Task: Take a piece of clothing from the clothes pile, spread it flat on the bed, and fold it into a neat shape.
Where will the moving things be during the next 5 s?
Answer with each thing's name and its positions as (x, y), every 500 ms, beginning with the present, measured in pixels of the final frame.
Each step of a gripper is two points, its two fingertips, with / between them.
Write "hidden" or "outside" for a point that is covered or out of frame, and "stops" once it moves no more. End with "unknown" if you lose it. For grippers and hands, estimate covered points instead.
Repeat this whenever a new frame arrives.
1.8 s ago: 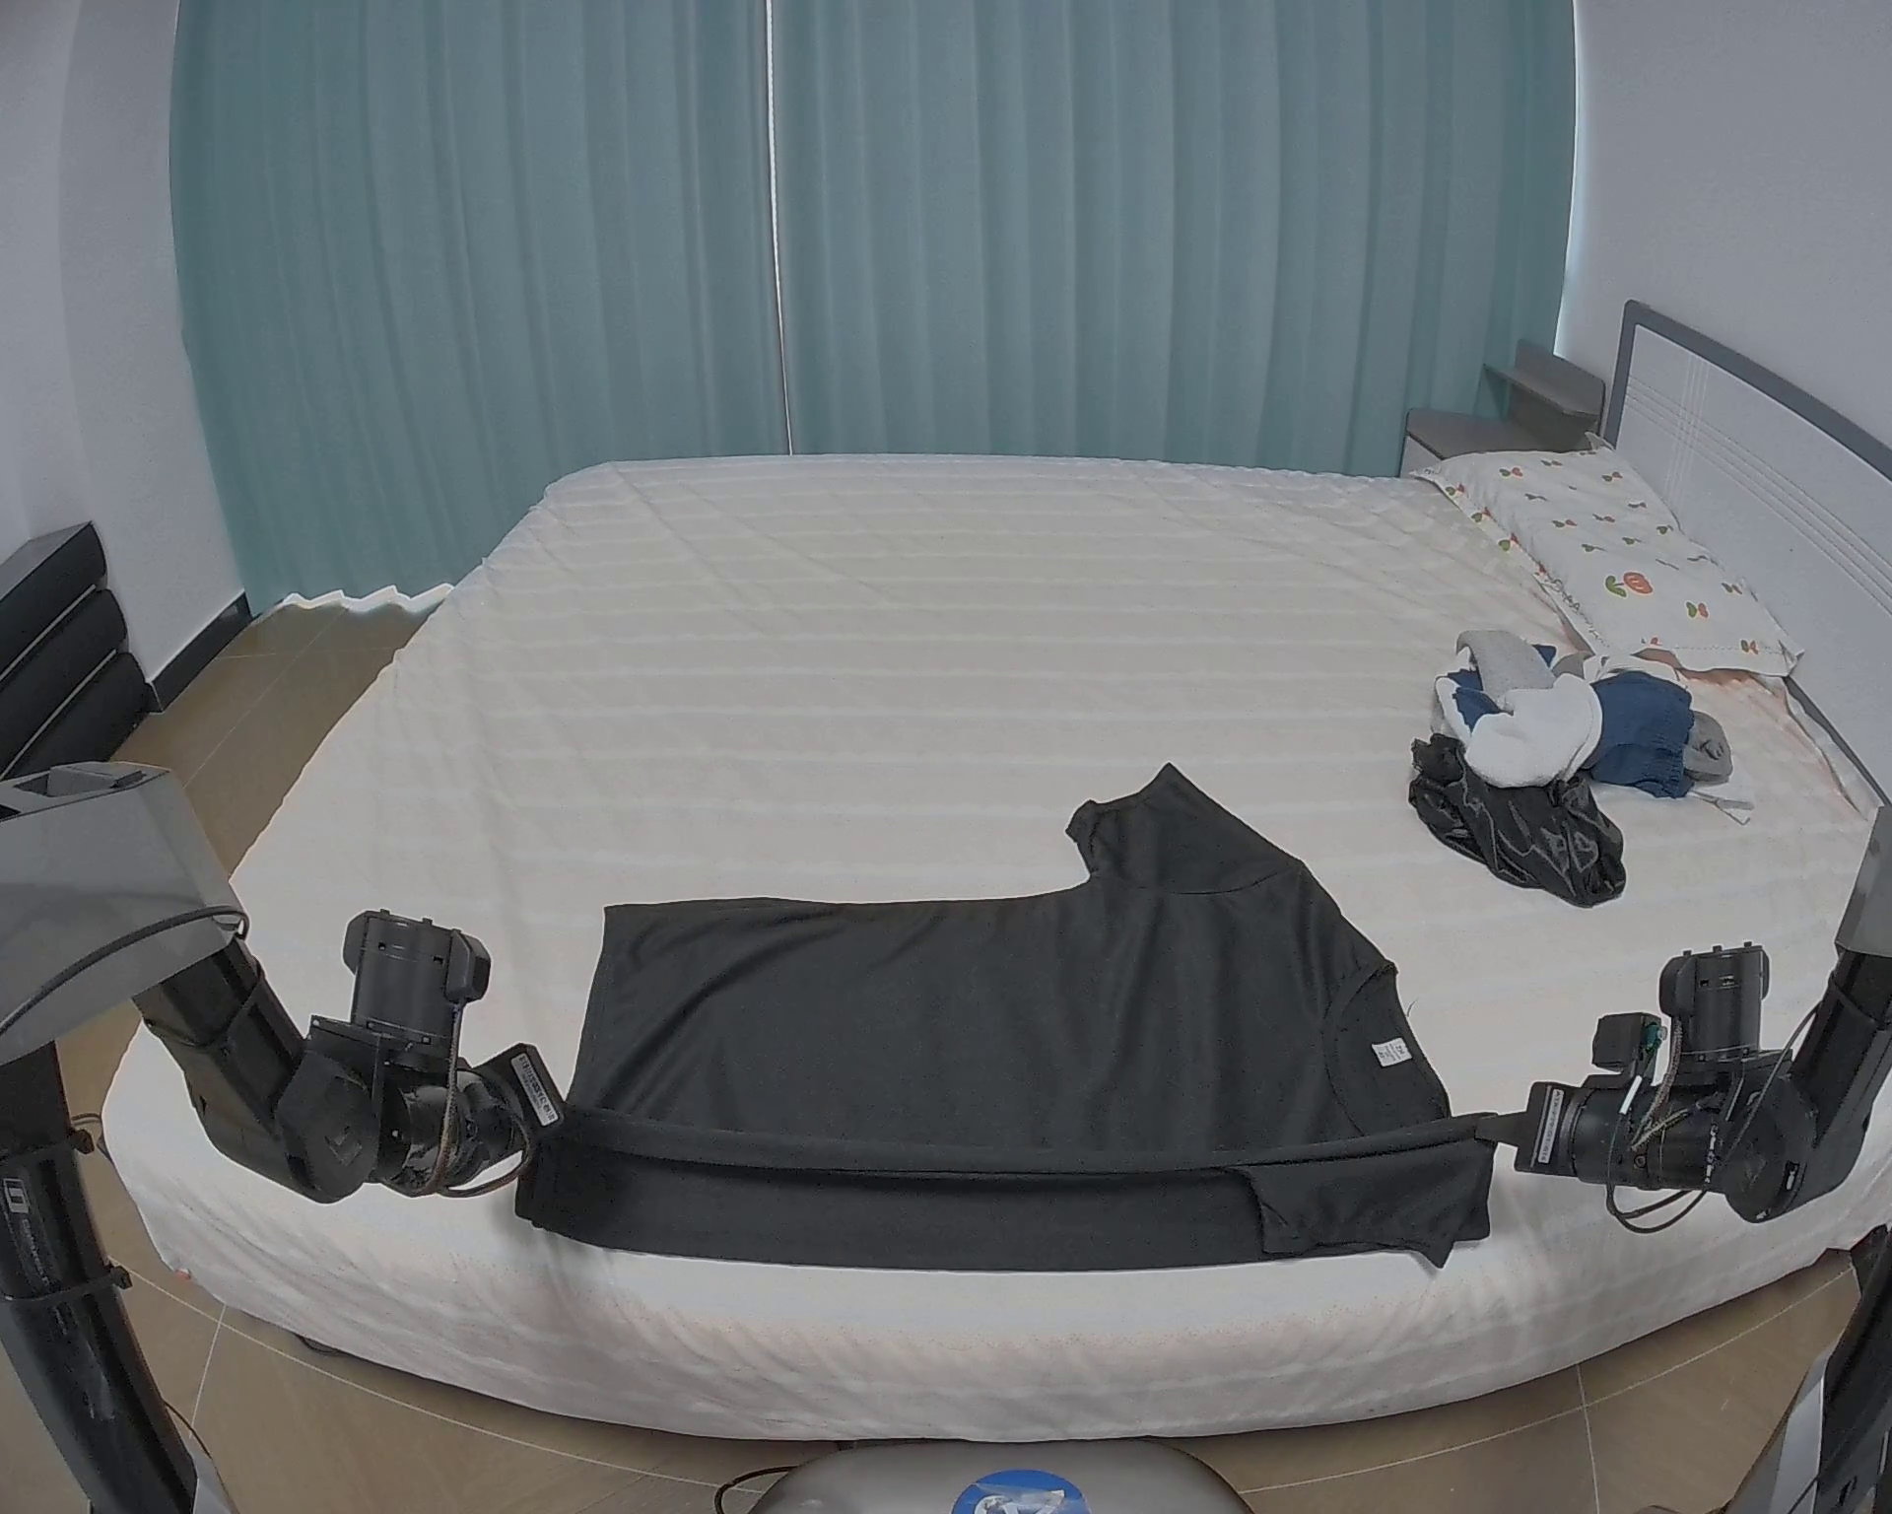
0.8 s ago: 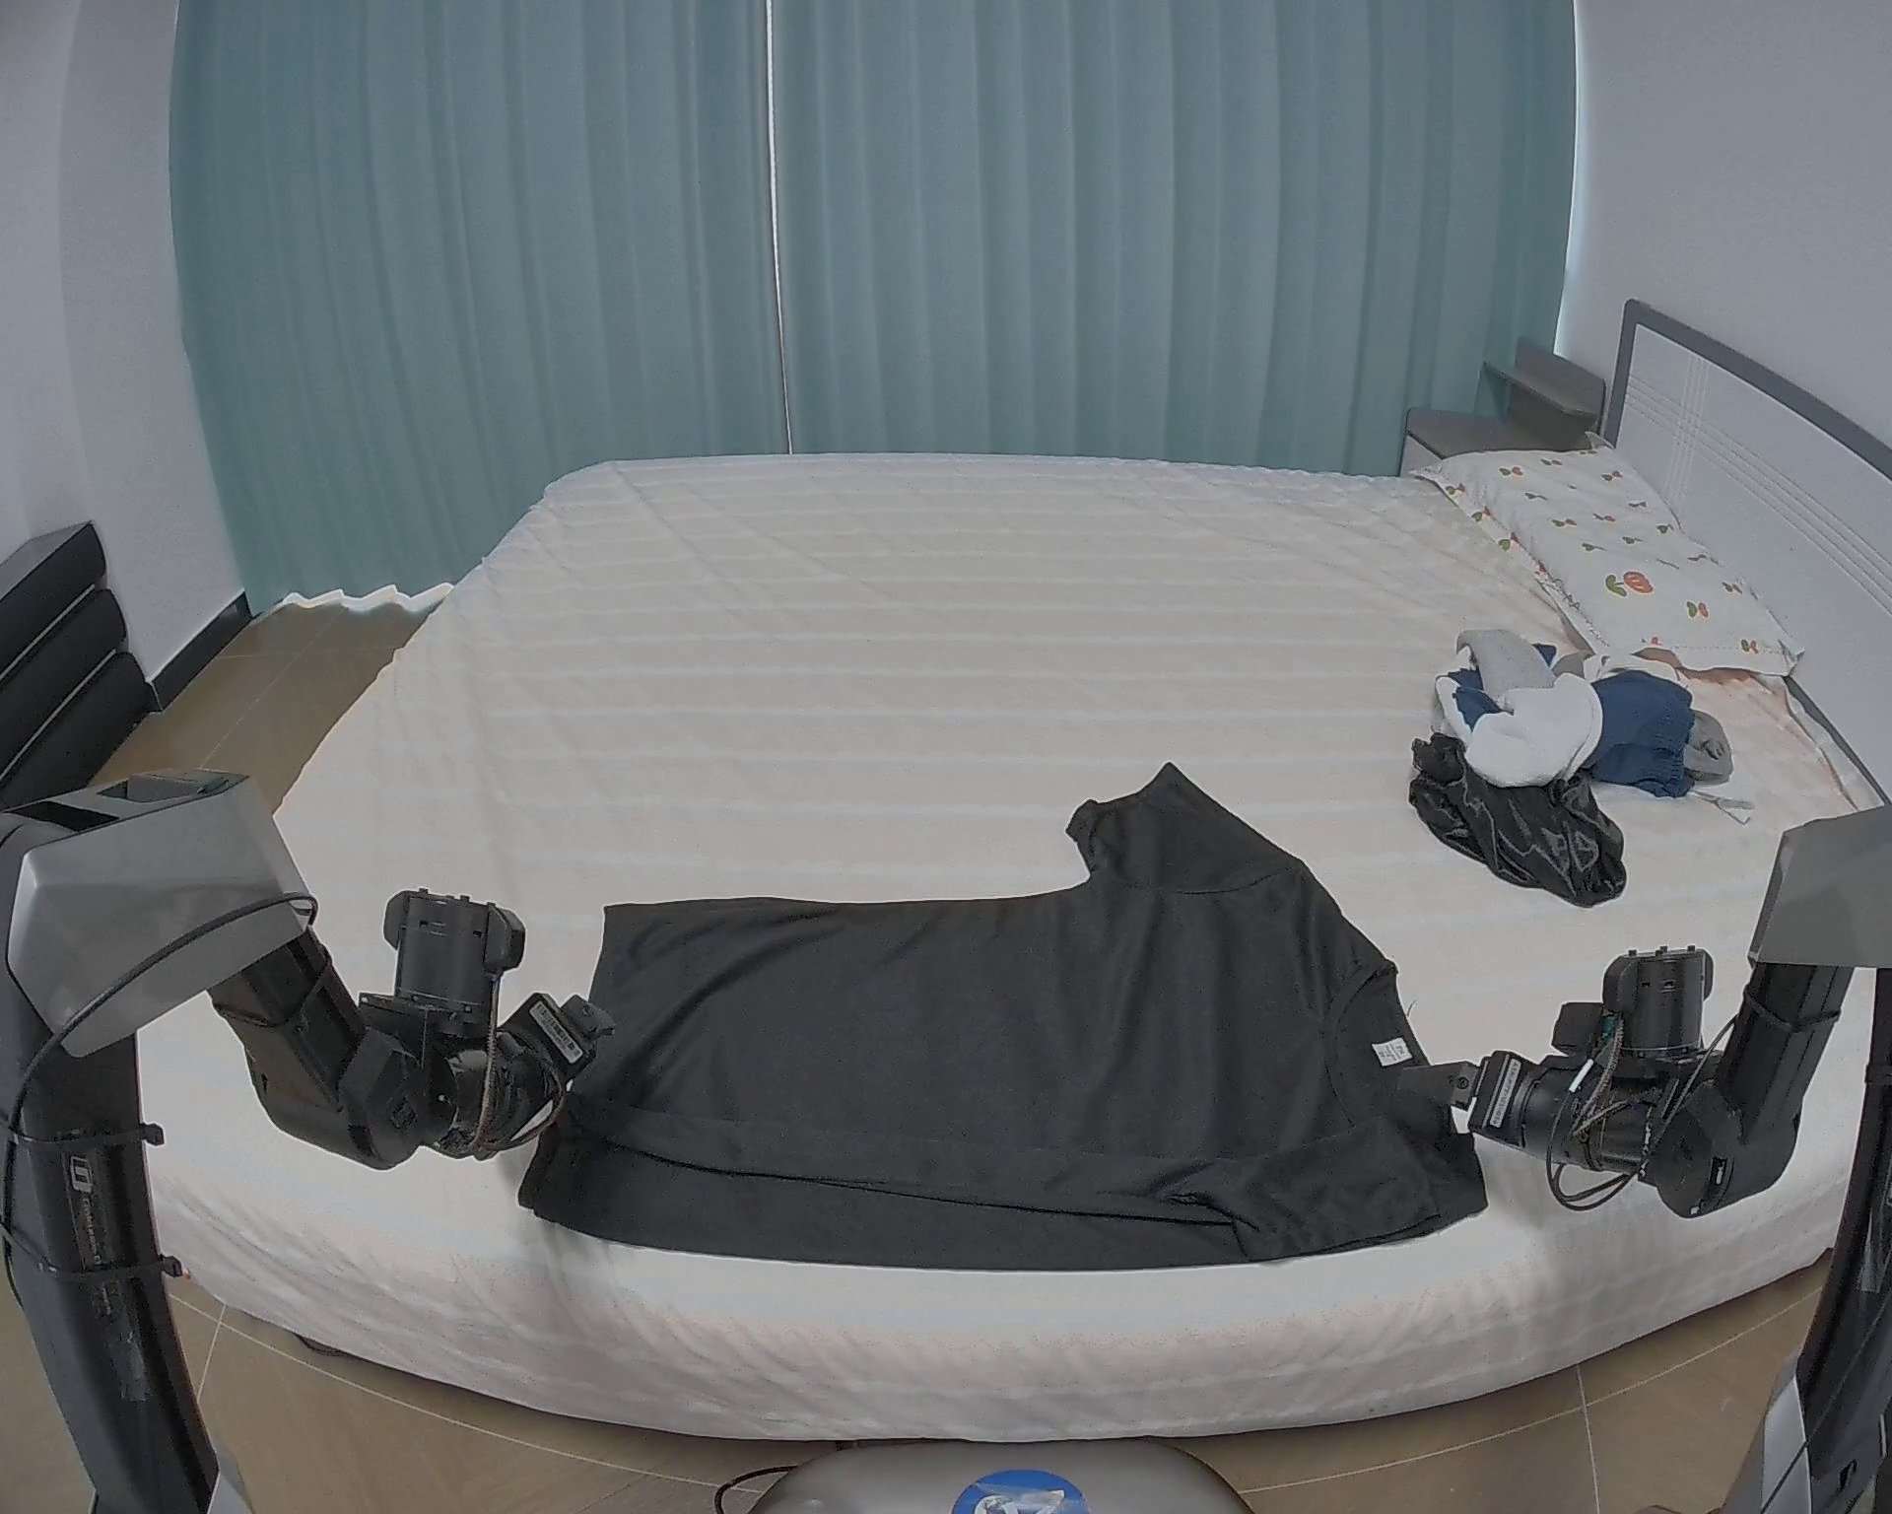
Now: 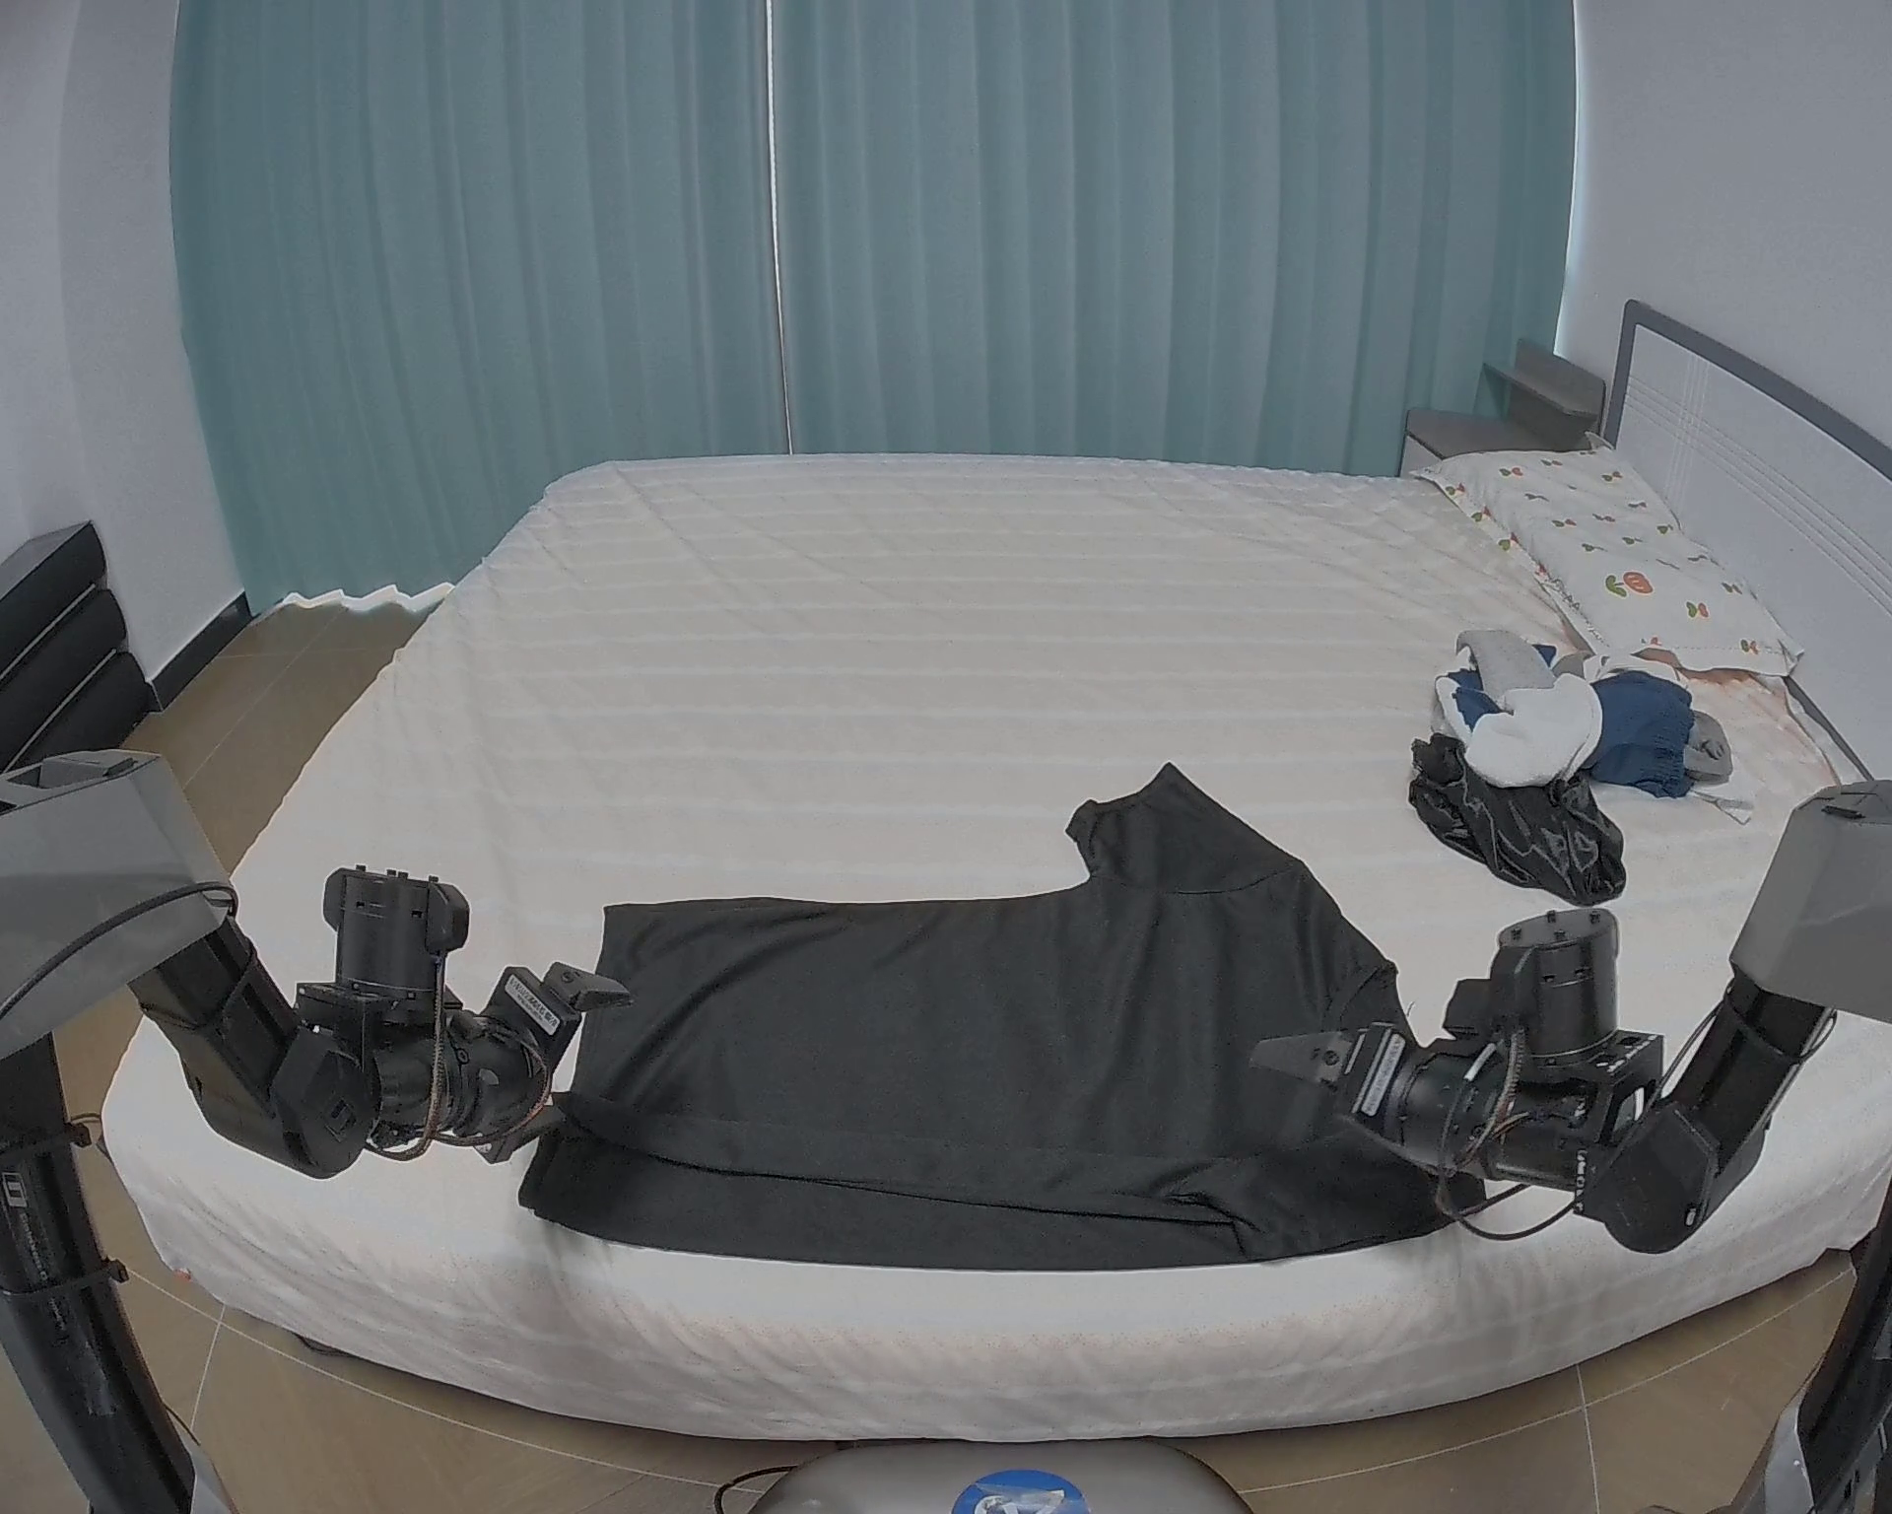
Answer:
robot's left gripper: (560, 1108)/(623, 995) (563, 1115)/(623, 1002) (565, 1120)/(626, 1008) (565, 1119)/(627, 1007) (565, 1118)/(627, 1006) (570, 1103)/(634, 993) (592, 1151)/(682, 1062) (583, 1125)/(681, 1039) (603, 1096)/(708, 1005) (724, 1188)/(842, 1116) (714, 1147)/(829, 1078)
robot's right gripper: (1267, 1041)/(1358, 1100) (1074, 1125)/(1194, 1167) (983, 1168)/(1111, 1198) (970, 1171)/(1100, 1195) (973, 1108)/(1099, 1140) (1011, 1026)/(1129, 1071) (1215, 978)/(1304, 1052) (1307, 973)/(1367, 1062) (1326, 993)/(1379, 1085) (1319, 1021)/(1373, 1111) (1315, 1026)/(1371, 1116)

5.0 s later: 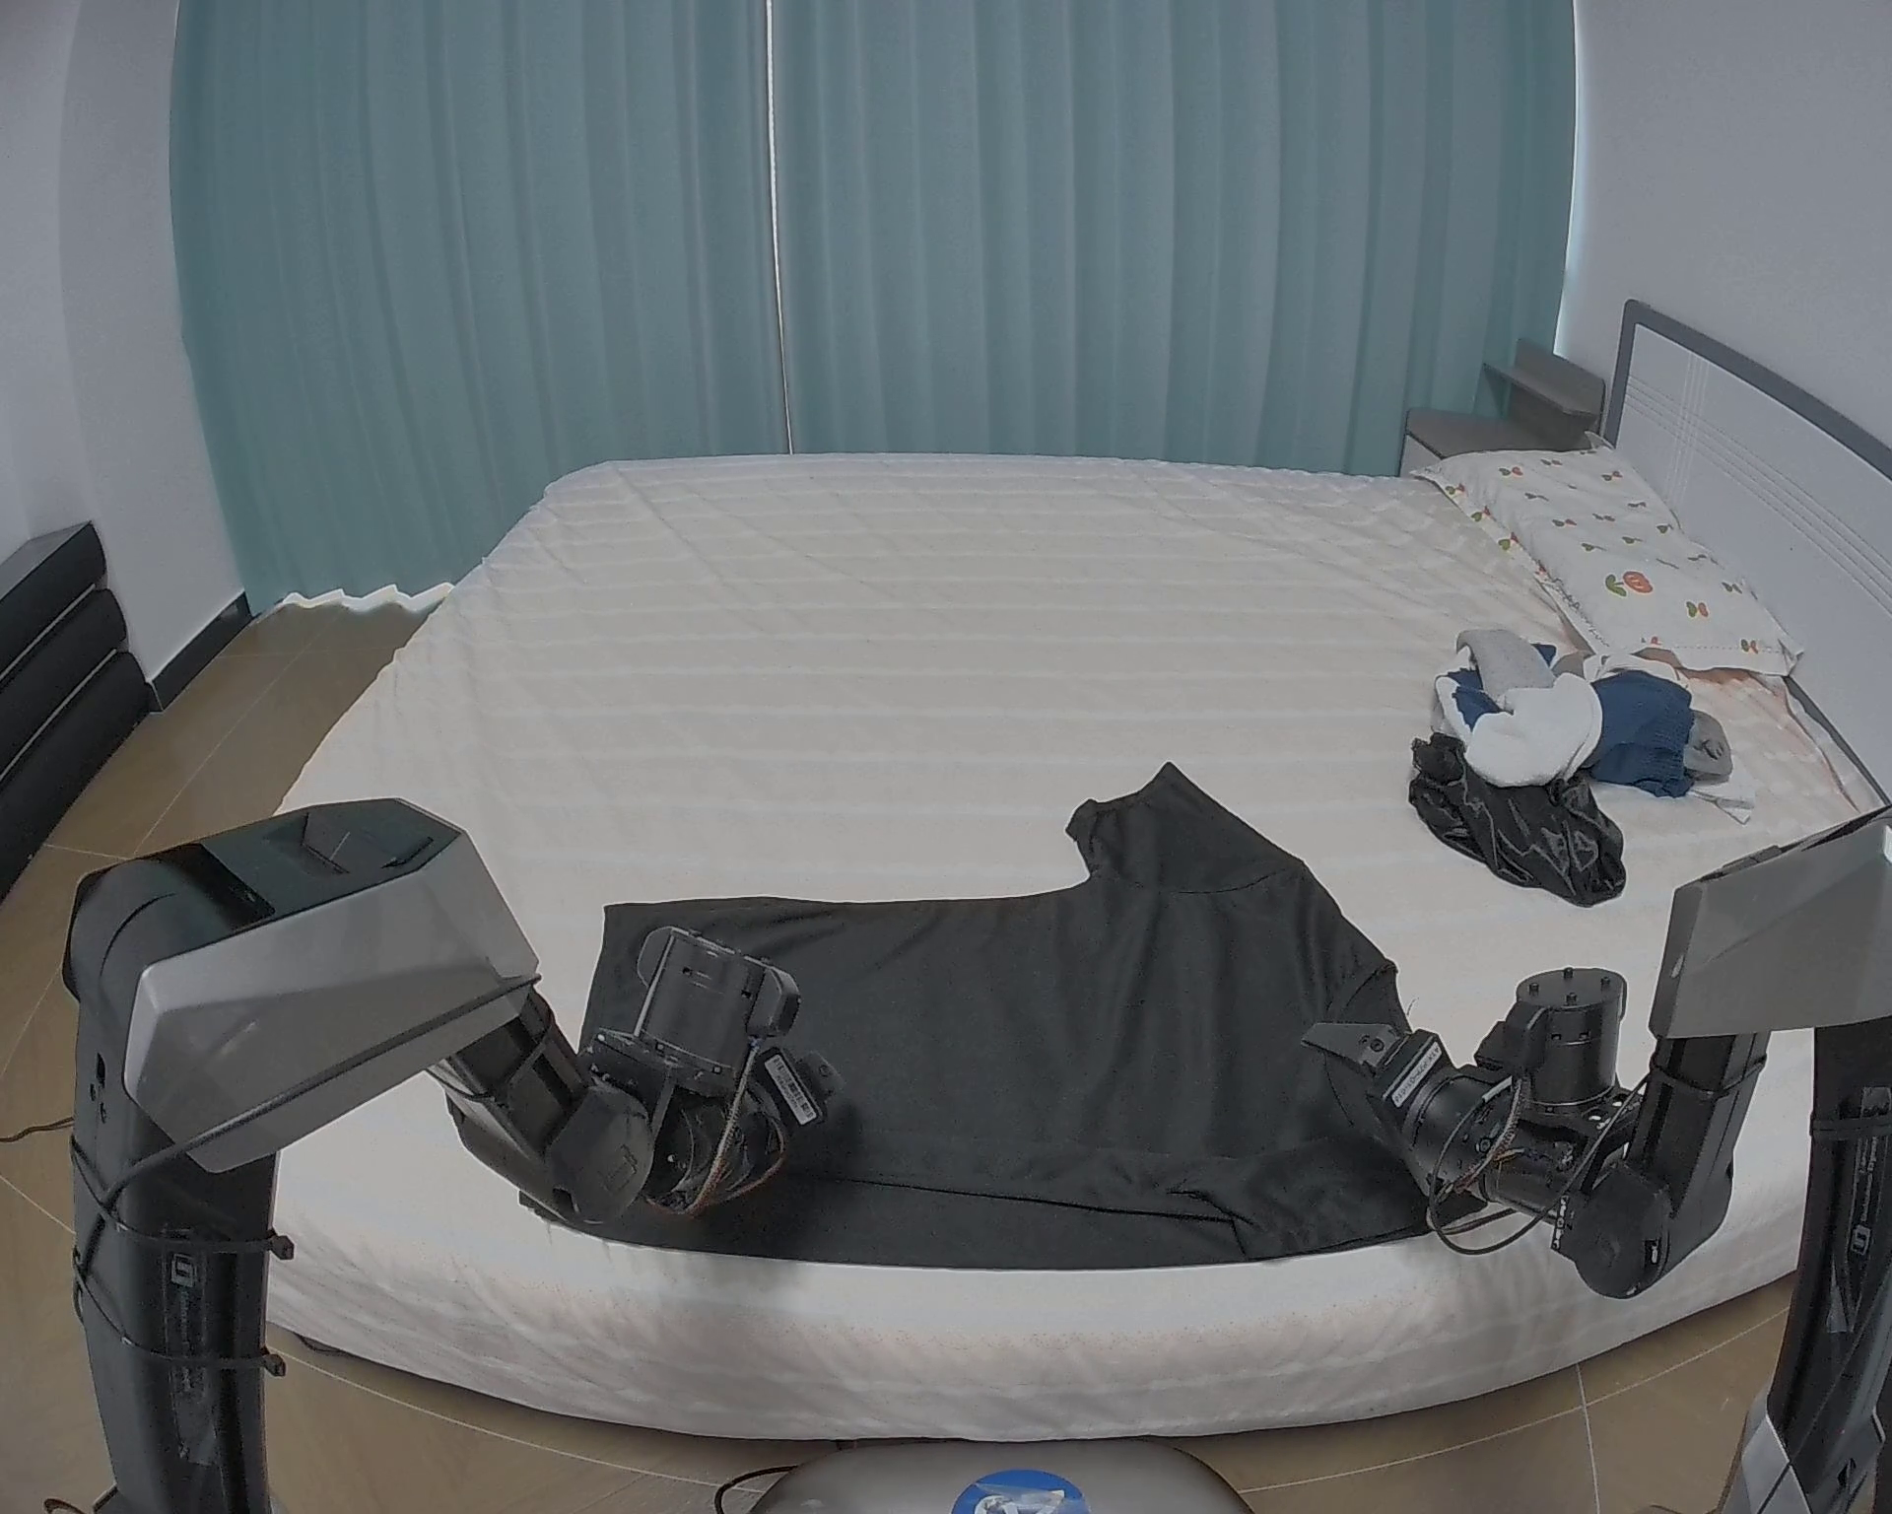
robot's left gripper: (714, 1147)/(829, 1078) (653, 1089)/(750, 1007) (567, 1017)/(636, 916) (541, 1003)/(582, 885) (536, 1016)/(577, 898) (537, 1023)/(583, 909) stops
robot's right gripper: (1315, 1026)/(1371, 1116) (1315, 1030)/(1371, 1119) (1313, 1015)/(1368, 1104) (1118, 1092)/(1208, 1168) (1009, 1142)/(1129, 1192) (986, 1152)/(1115, 1195) (998, 1128)/(1127, 1174) (1021, 1049)/(1137, 1109) (977, 1072)/(1100, 1129) (875, 1121)/(1003, 1168) (861, 1104)/(986, 1149)

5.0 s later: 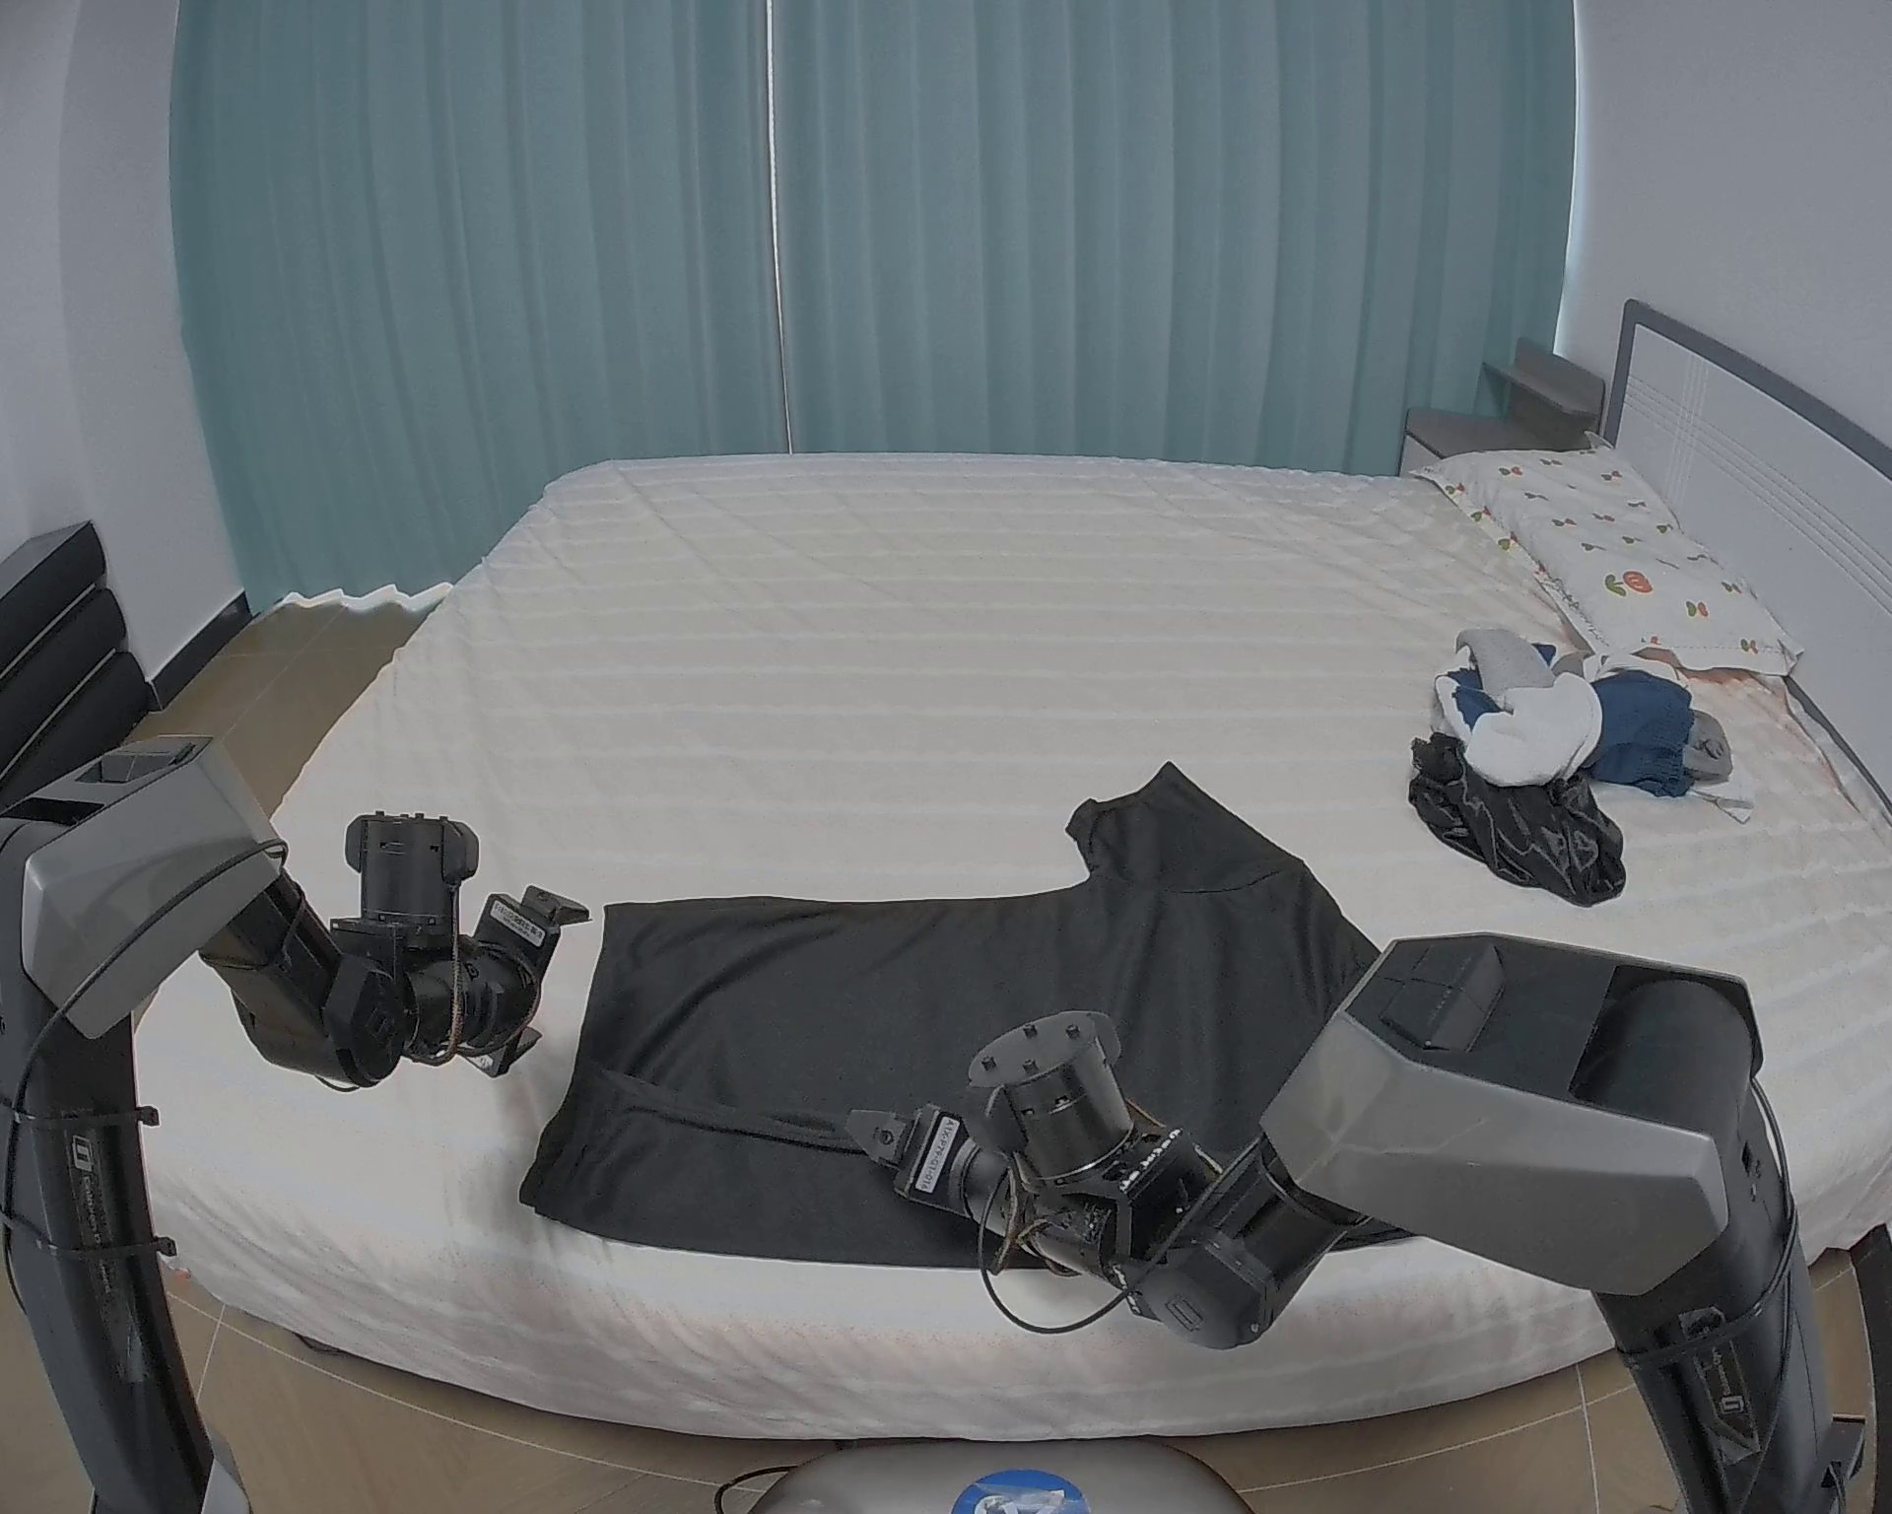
robot's left gripper: (538, 1029)/(584, 914) (537, 1031)/(584, 917) (538, 1033)/(585, 919) (541, 1039)/(591, 927) (540, 1042)/(592, 931) (540, 1042)/(592, 931) (540, 1043)/(592, 931) (535, 1088)/(602, 982) (564, 1080)/(643, 984) (586, 1078)/(646, 1024) (582, 1074)/(588, 1070)
robot's right gripper: (861, 1104)/(986, 1149) (1057, 1110)/(1176, 1150) (1312, 1019)/(1398, 1071) (1346, 1087)/(1424, 1125) (1338, 1100)/(1411, 1132) (1386, 1110)/(1390, 1112) (1413, 1082)/(1416, 1085) (1411, 1076)/(1415, 1078) (1402, 1085)/(1405, 1088) (1401, 1089)/(1404, 1092) (1408, 1068)/(1411, 1070)

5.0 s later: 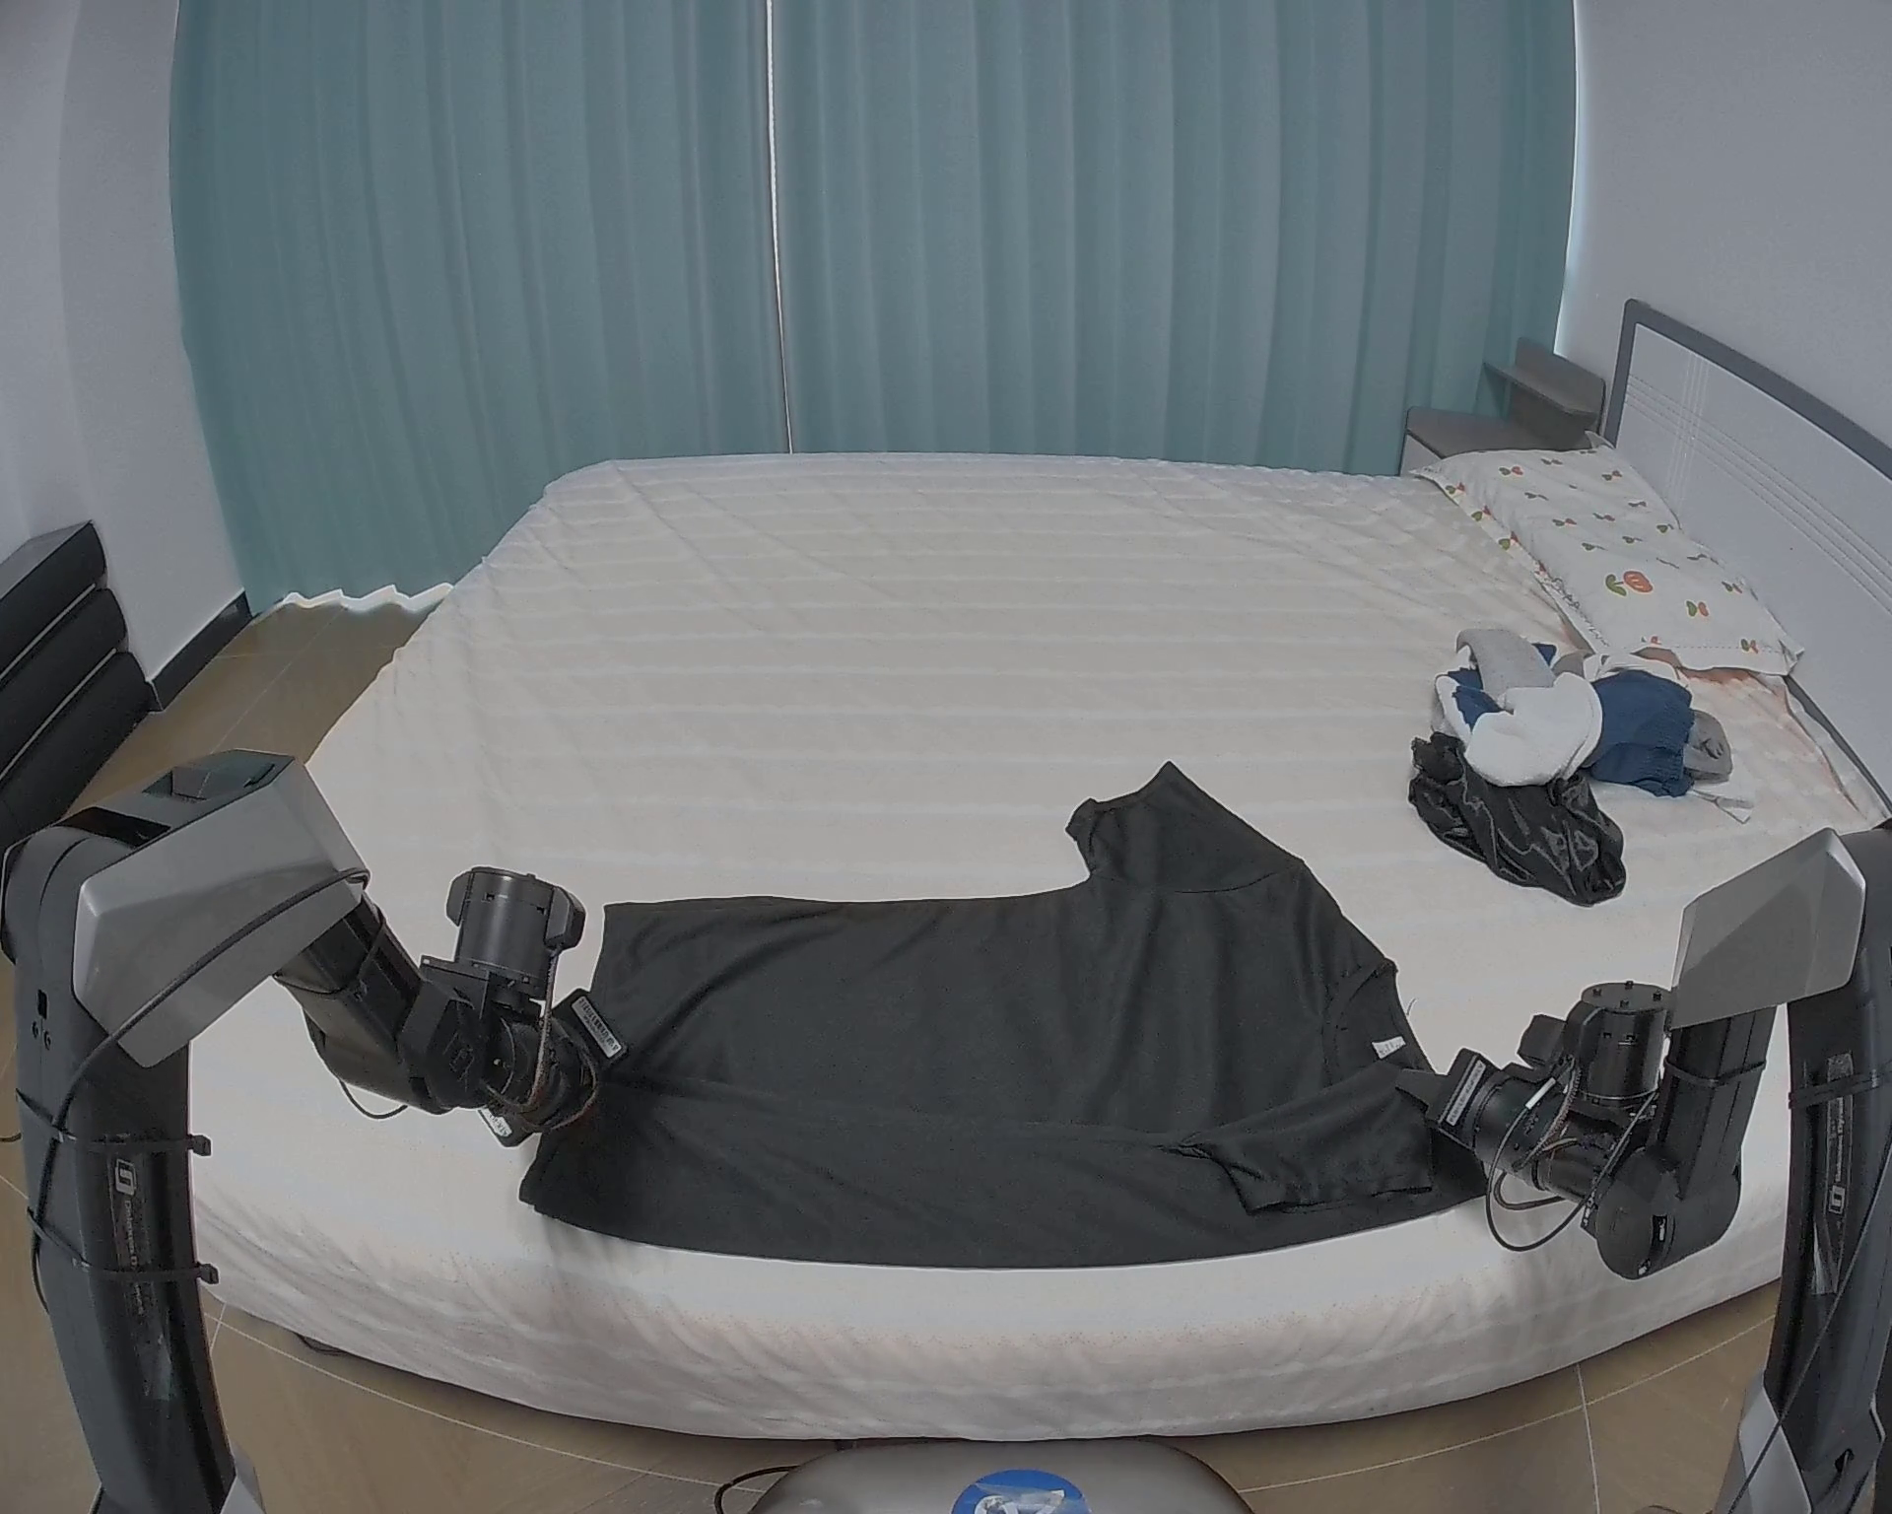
black T-shirt: (1032, 1056) (1030, 1054) (1029, 1053) (1030, 1062) (1031, 1074) (1032, 1085) (1032, 1094) (1032, 1118) (1032, 1135) stops
robot's left gripper: (582, 1074)/(588, 1070) (566, 1080)/(571, 1076) (559, 1087)/(565, 1082) (518, 1125)/(609, 1050) (511, 1124)/(603, 1043) (499, 1102)/(581, 1010) (512, 1058)/(583, 955) (521, 1053)/(592, 950) (539, 995)/(610, 898) (576, 934)/(653, 865) (587, 963)/(665, 899)
robot's right gripper: (1408, 1068)/(1411, 1070) (1411, 1054)/(1415, 1056) (1404, 1039)/(1407, 1042) (1371, 1055)/(1395, 1071) (1432, 974)/(1484, 1043) (1457, 959)/(1501, 1036) (1445, 976)/(1491, 1051) (1438, 989)/(1485, 1065) (1429, 1000)/(1477, 1075) (1416, 1023)/(1464, 1098) (1408, 1032)/(1457, 1105)

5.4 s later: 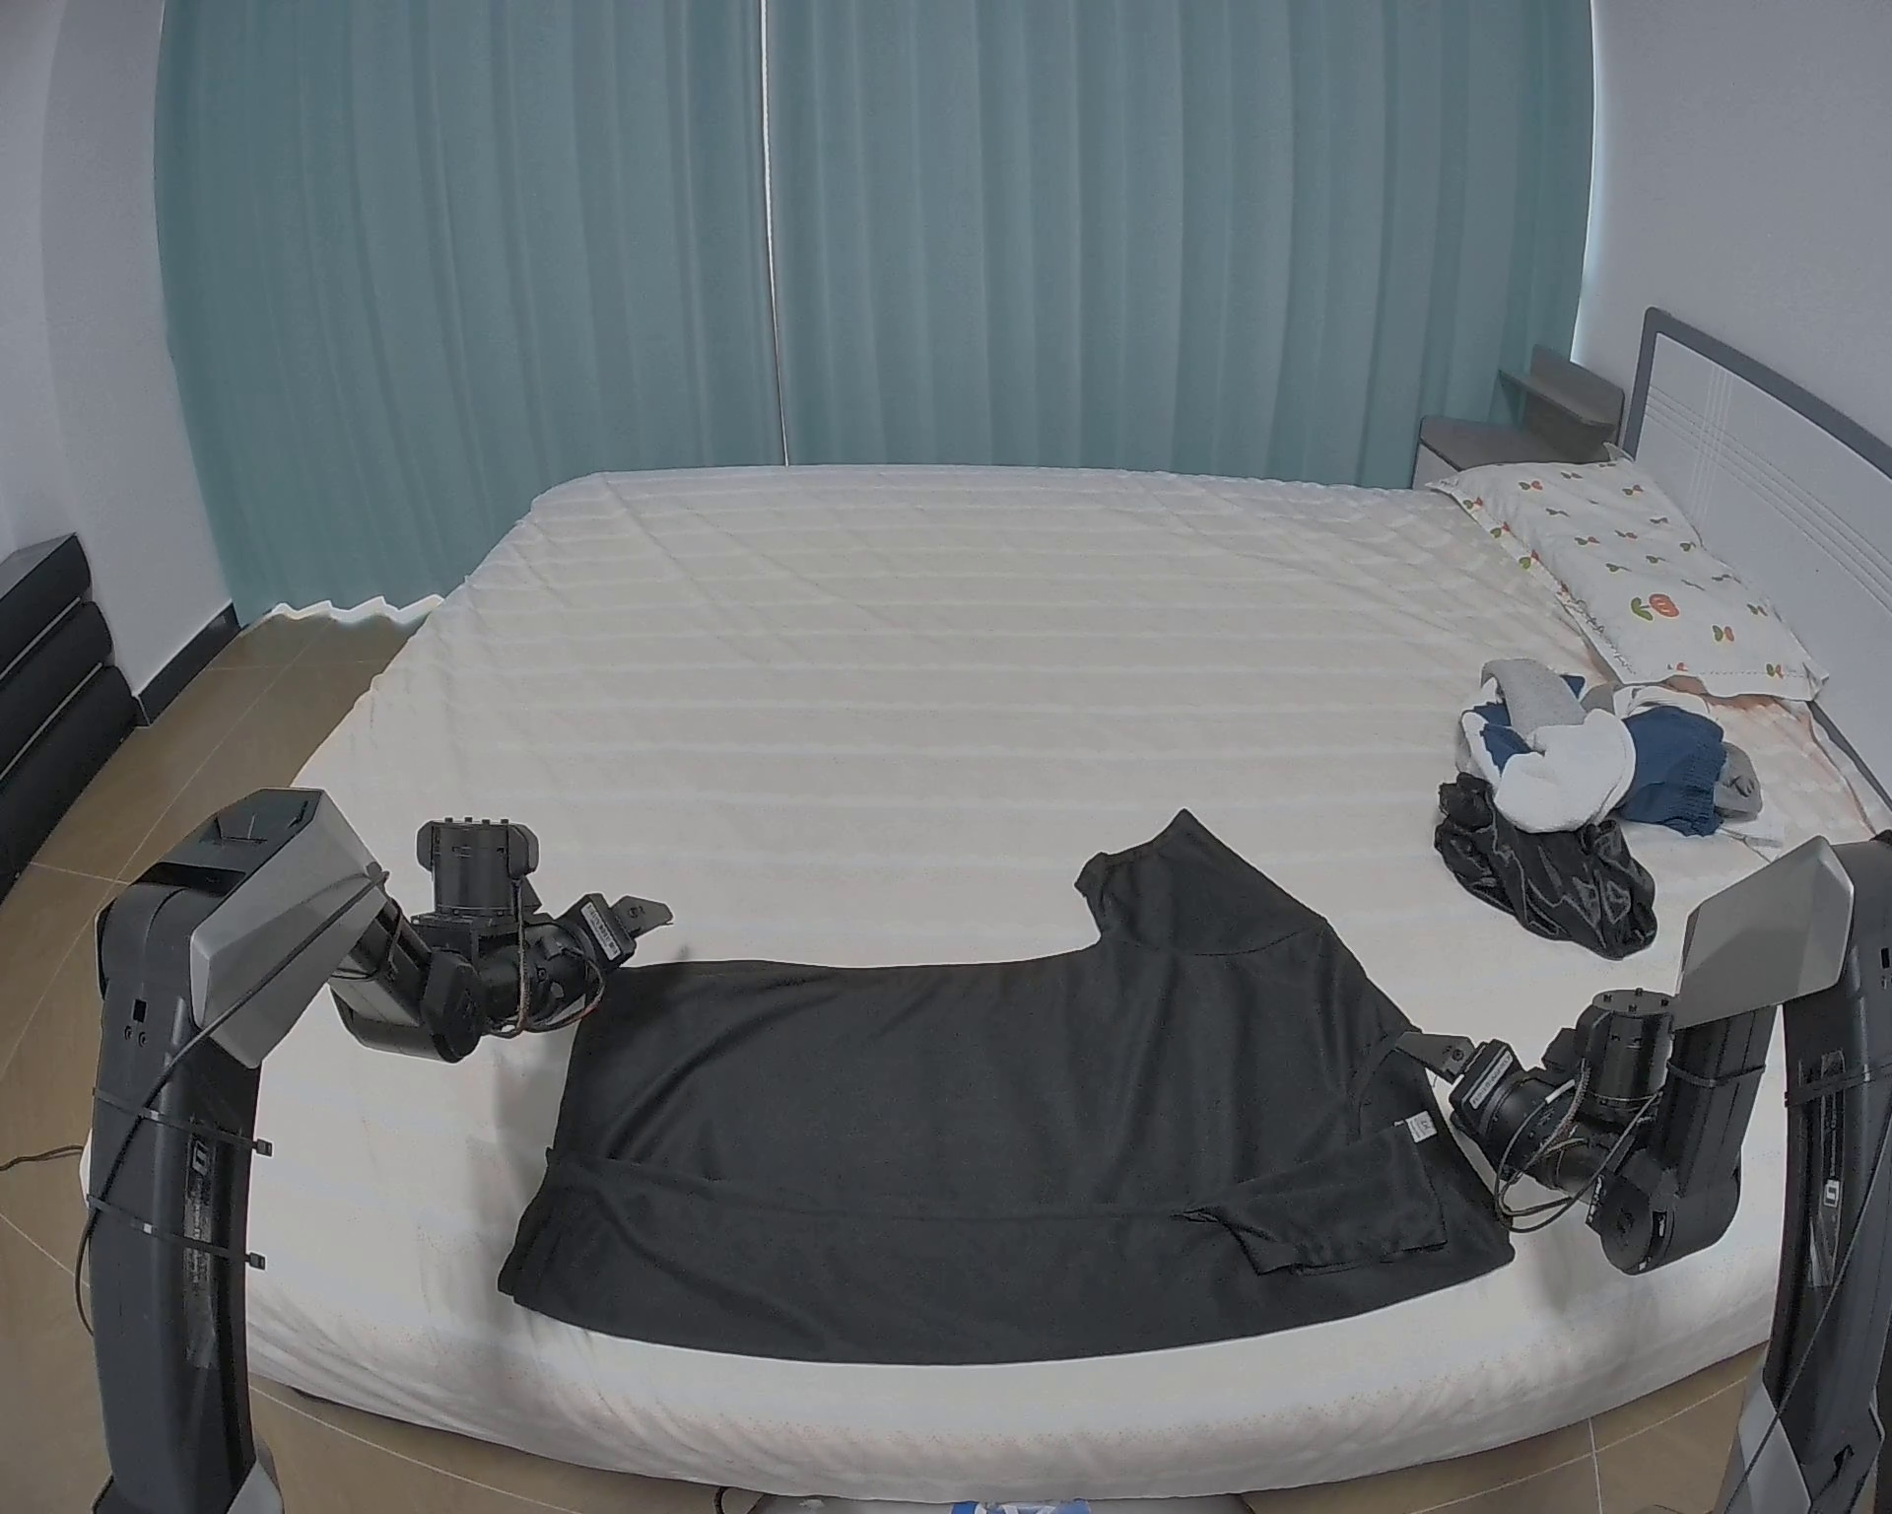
robot's left gripper: (587, 976)/(666, 914) (613, 956)/(619, 952) (603, 966)/(608, 961) (599, 969)/(604, 964) (599, 971)/(604, 966) (599, 970)/(604, 965) (591, 952)/(596, 947) (569, 920)/(574, 914) stops
robot's right gripper: (1407, 1033)/(1457, 1106) (1411, 1002)/(1461, 1074) (1358, 914)/(1426, 975) (1292, 853)/(1376, 898) (1258, 856)/(1339, 901) (1298, 884)/(1302, 887) (1312, 861)/(1316, 864) (1338, 851)/(1342, 854) (1360, 886)/(1363, 890) (1371, 899)/(1375, 902) (1375, 894)/(1379, 897)

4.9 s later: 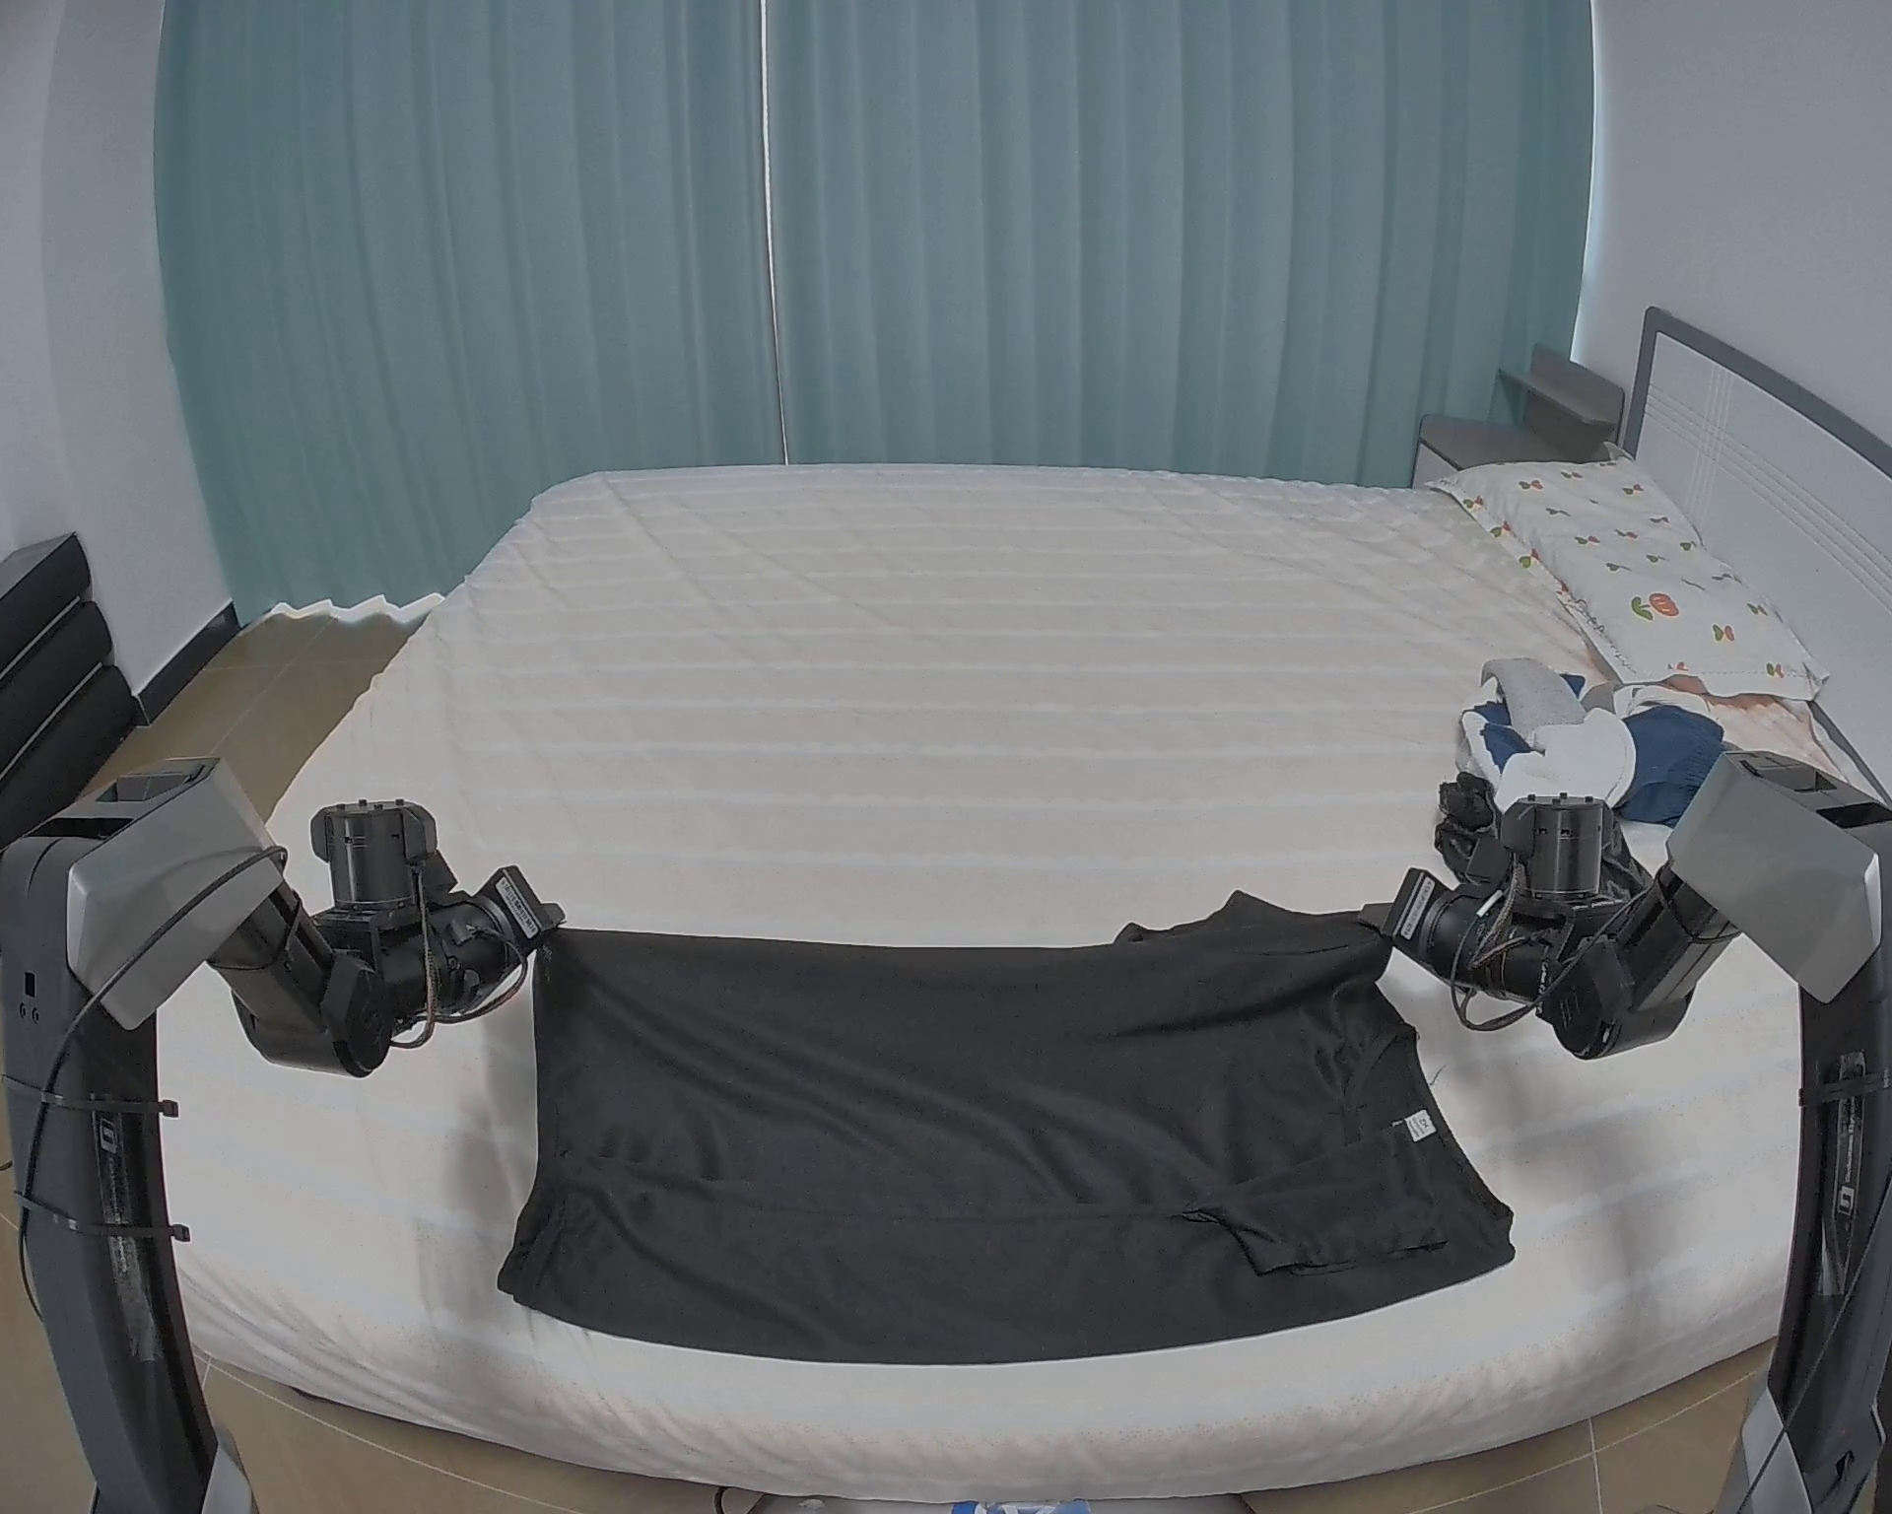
black T-shirt: (1011, 1135) (1010, 1144) (1009, 1152) (1009, 1163) (1012, 1181) (1014, 1194) stops
robot's left gripper: (554, 918)/(559, 913) (566, 926)/(571, 921) (563, 949)/(568, 945) (558, 976)/(564, 972) (551, 1023)/(558, 1021) (539, 1090)/(546, 1089) (544, 1147)/(553, 1146) (490, 1164)/(586, 1150) (481, 1089)/(554, 1027) (529, 1054)/(601, 972) (531, 1081)/(615, 1014)
robot's right gripper: (1373, 903)/(1377, 905) (1374, 905)/(1378, 908) (1387, 931)/(1392, 934) (1398, 952)/(1403, 955) (1407, 1008)/(1412, 1009) (1418, 1062)/(1423, 1063) (1412, 1121)/(1424, 1122) (1400, 1073)/(1478, 1101) (1412, 1012)/(1474, 1065) (1405, 969)/(1449, 1045) (1405, 987)/(1449, 1061)

